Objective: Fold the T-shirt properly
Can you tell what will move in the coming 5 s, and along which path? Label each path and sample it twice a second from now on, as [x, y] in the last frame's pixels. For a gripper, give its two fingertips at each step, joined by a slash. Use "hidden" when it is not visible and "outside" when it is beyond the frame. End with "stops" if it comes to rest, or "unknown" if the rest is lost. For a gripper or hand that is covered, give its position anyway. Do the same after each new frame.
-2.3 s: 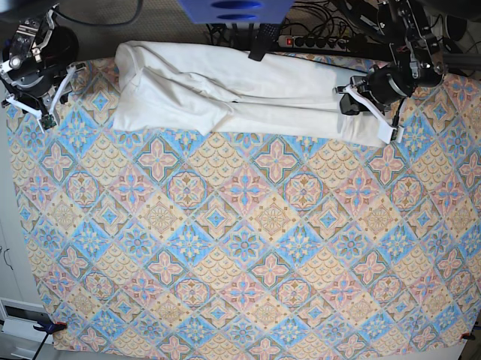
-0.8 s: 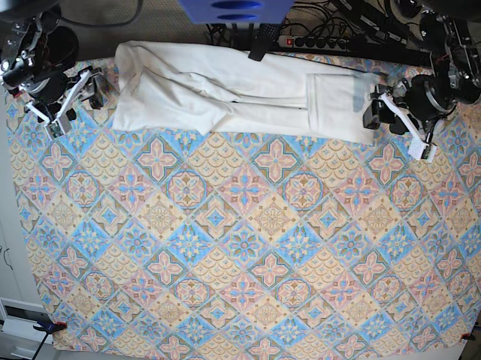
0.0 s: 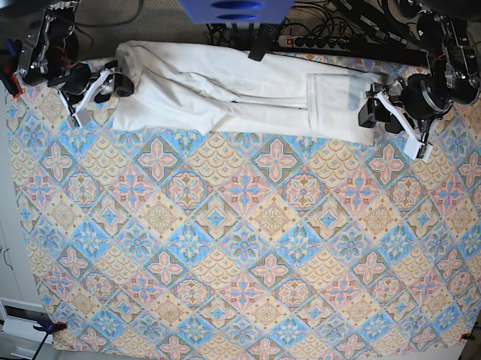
white T-shirt: [237, 92] [235, 91] [233, 90] [229, 90] [190, 111] [172, 121] [184, 123] [197, 125] [201, 129] [204, 129] [208, 128]
robot's left gripper: [383, 125]/[361, 119] [383, 124]/[360, 118] [384, 123]/[361, 118] [385, 129]/[362, 124] [384, 129]/[364, 125] [360, 118]/[355, 118] [305, 100]/[300, 98] [275, 126]/[270, 125] [258, 141]/[254, 140] [264, 140]/[259, 139] [278, 137]/[274, 136]
robot's right gripper: [131, 81]/[111, 86] [141, 72]/[123, 74] [165, 76]/[150, 78] [145, 74]/[143, 74] [95, 118]/[94, 118] [79, 135]/[77, 135] [134, 134]/[132, 135] [167, 123]/[165, 125] [192, 132]/[190, 134] [216, 125]/[213, 131] [237, 115]/[228, 135]

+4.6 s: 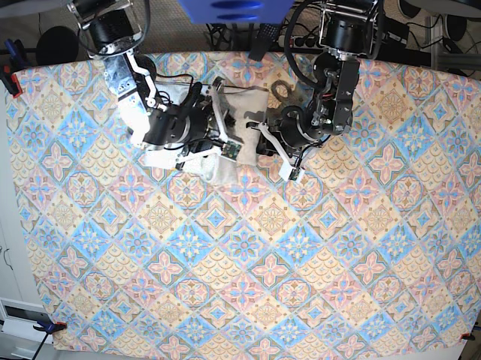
white T-shirt: [204, 129] [208, 128] [212, 127] [213, 127] [212, 131] [211, 138] [210, 146] [211, 147] stops
robot's left gripper: [264, 140]/[259, 139] [283, 138]/[278, 137] [317, 138]/[312, 137] [268, 112]/[264, 110] [247, 113]/[242, 110] [246, 156]/[241, 153] [241, 187]/[236, 184] [225, 167]/[221, 164] [236, 152]/[232, 149] [243, 157]/[238, 154] [270, 175]/[265, 173]
robot's right gripper: [221, 119]/[216, 129] [238, 115]/[230, 135] [200, 152]/[186, 167] [169, 182]/[168, 183] [196, 162]/[195, 163] [157, 141]/[157, 142] [141, 132]/[140, 133] [156, 138]/[156, 139] [176, 135]/[175, 136] [155, 121]/[155, 121] [162, 126]/[161, 127]

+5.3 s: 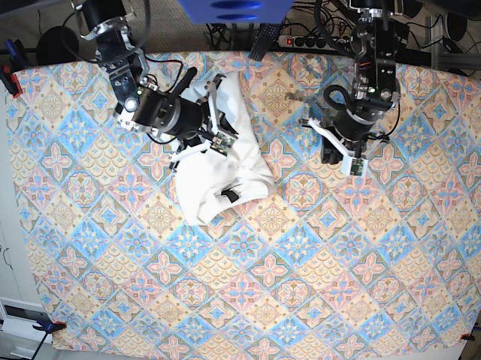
white T-shirt: [215, 148] [215, 148] [206, 150] [165, 154] [132, 156] stops
robot's left gripper: [327, 158]/[322, 158] [360, 141]/[357, 141] [359, 143]/[356, 142] [358, 143]/[355, 143] [350, 143]/[347, 142] [345, 146]/[342, 145] [342, 146]/[338, 145] [342, 143]/[338, 143] [340, 89]/[337, 88] [347, 28]/[344, 27] outside
robot's right gripper: [224, 130]/[224, 131] [265, 138]/[265, 139] [250, 145]/[249, 146] [182, 162]/[181, 162] [167, 161]/[166, 161] [162, 113]/[161, 113] [151, 110]/[150, 111] [141, 116]/[140, 117] [98, 83]/[97, 83] [69, 23]/[68, 23] outside

